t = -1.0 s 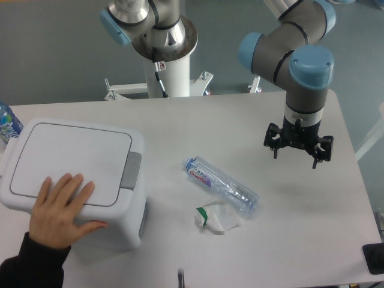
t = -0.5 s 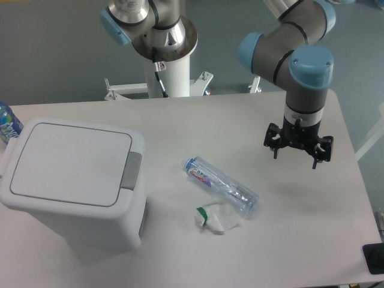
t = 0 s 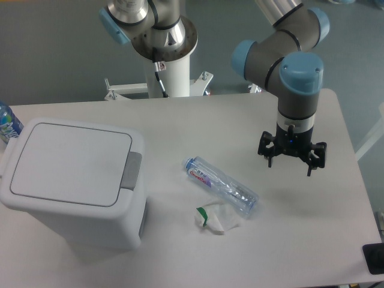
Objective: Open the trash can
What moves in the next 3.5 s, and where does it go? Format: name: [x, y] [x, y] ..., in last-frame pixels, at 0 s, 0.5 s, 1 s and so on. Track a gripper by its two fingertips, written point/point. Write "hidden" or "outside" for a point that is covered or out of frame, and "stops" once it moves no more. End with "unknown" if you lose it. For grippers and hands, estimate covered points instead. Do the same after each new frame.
white trash can lid: [72, 164] [72, 164] [72, 164] [72, 164] [72, 164] [72, 164] [17, 136] [17, 136]
gripper: [311, 170]/[276, 162] [296, 177]/[256, 177] [246, 180]/[202, 178] [202, 175]/[157, 167] [185, 180]/[140, 170] [185, 182]/[141, 172] [188, 183]/[145, 175] [209, 185]/[164, 178]

